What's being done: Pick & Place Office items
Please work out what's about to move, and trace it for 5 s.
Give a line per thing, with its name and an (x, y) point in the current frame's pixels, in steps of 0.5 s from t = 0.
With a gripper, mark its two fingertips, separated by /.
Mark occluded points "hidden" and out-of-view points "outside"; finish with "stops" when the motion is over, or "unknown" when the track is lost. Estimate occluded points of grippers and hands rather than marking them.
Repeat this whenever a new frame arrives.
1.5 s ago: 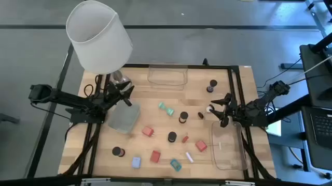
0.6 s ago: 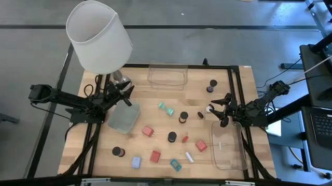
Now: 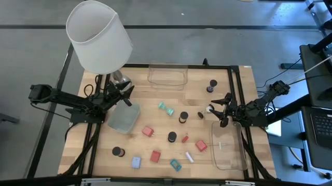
robot's left gripper: (130, 82)/(134, 86) (130, 82)/(134, 86) (130, 82)/(134, 86) (130, 82)/(134, 86) (130, 81)/(134, 85) (137, 78)/(141, 83) (154, 66)/(160, 73) (163, 66)/(168, 73) stops
robot's right gripper: (209, 109)/(211, 101) (210, 108)/(211, 101) (212, 100)/(215, 94) (211, 103)/(214, 96) (211, 103)/(214, 97) (215, 95)/(219, 90) (224, 83)/(232, 78) (218, 85)/(226, 79) (207, 89)/(214, 82) (204, 101)/(208, 92) (202, 113)/(200, 103)

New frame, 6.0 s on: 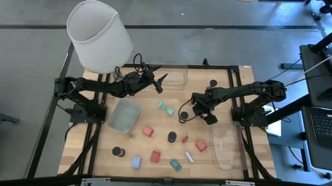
white hourglass with black caps: (206, 112) (206, 112) (207, 112) hidden hidden hidden hidden (182, 74) stops
robot's left gripper: (162, 66)/(167, 74) (162, 66)/(167, 74) (162, 66)/(167, 74) (162, 66)/(167, 74) (162, 66)/(167, 74) (162, 66)/(168, 74) (169, 75)/(172, 84) (171, 75)/(173, 87) (178, 73)/(181, 85) (176, 72)/(179, 83) (175, 72)/(179, 83)
robot's right gripper: (203, 120)/(198, 110) (200, 116)/(196, 107) (203, 118)/(199, 109) (203, 115)/(199, 109) (202, 114)/(200, 108) (191, 96)/(191, 90) (180, 76)/(182, 68) (177, 75)/(179, 67) (175, 75)/(177, 68) stops

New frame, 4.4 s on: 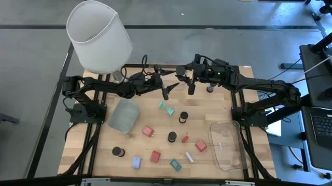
white hourglass with black caps: (181, 74) (180, 75) (180, 75) (182, 72) (185, 65) (174, 67) (160, 69) (160, 68) (160, 68) (161, 70) (163, 69)
robot's left gripper: (176, 72)/(180, 83) (175, 72)/(179, 83) (177, 73)/(180, 85) (177, 72)/(180, 84) (165, 63)/(173, 72) (150, 60)/(158, 68) (142, 62)/(149, 69) (149, 67)/(154, 73) (160, 88)/(161, 96) (160, 99)/(159, 107) (160, 98)/(159, 106)
robot's right gripper: (175, 75)/(177, 67) (175, 75)/(176, 68) (175, 75)/(176, 67) (175, 75)/(176, 67) (179, 62)/(182, 56) (167, 66)/(170, 61) (153, 65)/(156, 62) (154, 65)/(157, 62) (155, 64)/(159, 61) (155, 66)/(158, 63) (158, 67)/(160, 64)

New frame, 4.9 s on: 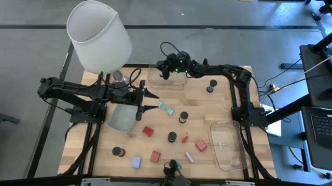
white hourglass with black caps: (162, 69) (165, 70) (167, 71) (169, 72) (169, 73) (169, 74) (169, 74) stops
robot's right gripper: (157, 67)/(159, 63) (161, 68)/(164, 64) (165, 69)/(167, 65) (164, 71)/(166, 67) (165, 73)/(167, 68) (166, 74)/(167, 69) (166, 74)/(168, 70) (166, 75)/(168, 70) (166, 76)/(167, 70) stops

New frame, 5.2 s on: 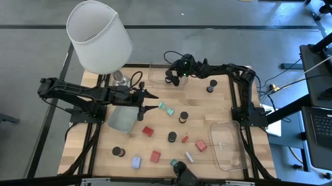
orange hourglass with black caps: (183, 117) (183, 117) (183, 117) (183, 117) (183, 117) (183, 117) (183, 117) (183, 117) (183, 111) (181, 84) (178, 69)
robot's left gripper: (159, 98)/(159, 106) (159, 98)/(159, 106) (162, 101)/(162, 109) (164, 103)/(164, 110) (164, 106)/(163, 114) (164, 106)/(163, 113) (164, 105)/(163, 113) (164, 105)/(163, 113) (164, 102)/(164, 110) (164, 99)/(165, 107) (164, 99)/(164, 107)
robot's right gripper: (165, 77)/(168, 70) (178, 77)/(181, 69) (188, 102)/(190, 93) (186, 119)/(186, 108) (184, 123)/(184, 110) (183, 120)/(184, 107) (183, 121)/(184, 108) (183, 118)/(184, 110) (182, 112)/(184, 105) (180, 81)/(184, 75) (179, 71)/(184, 66)

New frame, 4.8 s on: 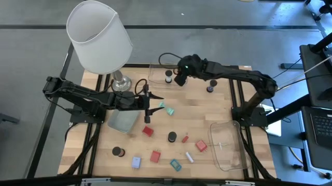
robot's right gripper: (178, 71)/(183, 65) (178, 74)/(182, 69) (177, 75)/(181, 70) (177, 75)/(182, 68) (185, 72)/(191, 64) (204, 81)/(211, 75) (204, 83)/(213, 77) (208, 83)/(218, 78) (208, 87)/(218, 82) stops

